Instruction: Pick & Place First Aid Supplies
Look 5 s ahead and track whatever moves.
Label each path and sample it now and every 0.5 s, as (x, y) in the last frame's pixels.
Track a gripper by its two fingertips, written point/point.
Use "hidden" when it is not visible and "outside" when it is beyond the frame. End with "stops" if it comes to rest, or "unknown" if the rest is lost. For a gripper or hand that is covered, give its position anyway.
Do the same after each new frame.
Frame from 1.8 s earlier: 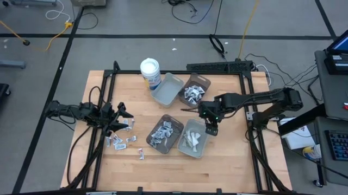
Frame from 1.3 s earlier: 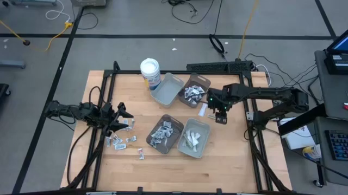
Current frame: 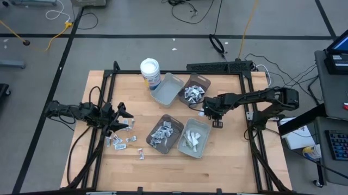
small white packet: hidden hidden (214, 113) (207, 121) hidden hidden hidden (188, 145) stops
robot's right gripper: (213, 115)/(213, 115) (214, 114)/(214, 114) (214, 111)/(214, 111) (207, 118)/(207, 118) (197, 131)/(197, 131) (191, 141)/(191, 141) (189, 140)/(192, 140) (191, 131)/(199, 130) (196, 118)/(203, 117) (199, 105)/(206, 104) (202, 104)/(208, 103)

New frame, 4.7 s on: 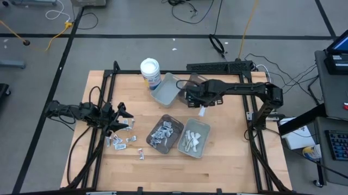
robot's right gripper: (200, 103)/(206, 103) (201, 105)/(207, 104) (201, 108)/(207, 108) (203, 109)/(206, 109) (204, 110)/(204, 110) (203, 107)/(204, 107) (204, 111)/(208, 107) (207, 111)/(208, 105) (208, 111)/(208, 110) (214, 113)/(214, 113) (213, 114)/(213, 114)

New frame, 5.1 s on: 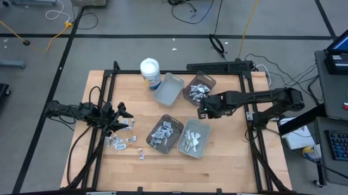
robot's right gripper: (210, 115)/(210, 115) (199, 131)/(199, 131) (190, 142)/(191, 143) (188, 139)/(195, 136) (191, 134)/(192, 124) (205, 111)/(206, 102) (213, 104)/(216, 95) (217, 102)/(220, 94) (221, 96)/(226, 89) stops

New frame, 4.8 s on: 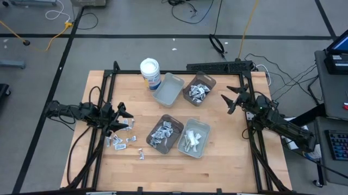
robot's left gripper: (133, 117)/(128, 126) (133, 117)/(128, 126) (136, 118)/(132, 126) (138, 118)/(138, 125) (140, 121)/(145, 125) (128, 117)/(136, 120) (121, 118)/(130, 119) (128, 120)/(136, 123) (129, 122)/(138, 124) (133, 123)/(140, 125) (136, 124)/(136, 124)

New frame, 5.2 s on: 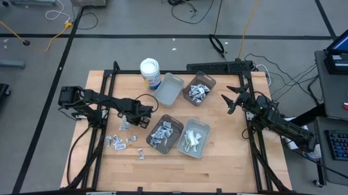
robot's left gripper: (136, 124)/(136, 124) (138, 124)/(138, 124) (151, 114)/(151, 114) (160, 96)/(160, 96) (167, 94)/(167, 94) (165, 93)/(169, 94) (160, 90)/(168, 92) (144, 104)/(152, 106) (125, 119)/(134, 118) (120, 123)/(129, 122) (122, 126)/(130, 124)

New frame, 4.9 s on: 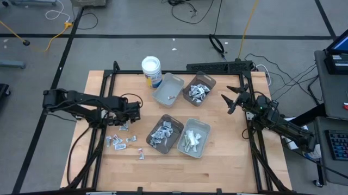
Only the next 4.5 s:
robot's left gripper: (123, 125)/(131, 124) (127, 125)/(129, 124) (134, 122)/(134, 122) (133, 117)/(134, 117) (147, 106)/(147, 106) (163, 97)/(163, 97) (164, 94)/(166, 95) (162, 95)/(169, 97) (160, 96)/(169, 98) (149, 117)/(157, 117)

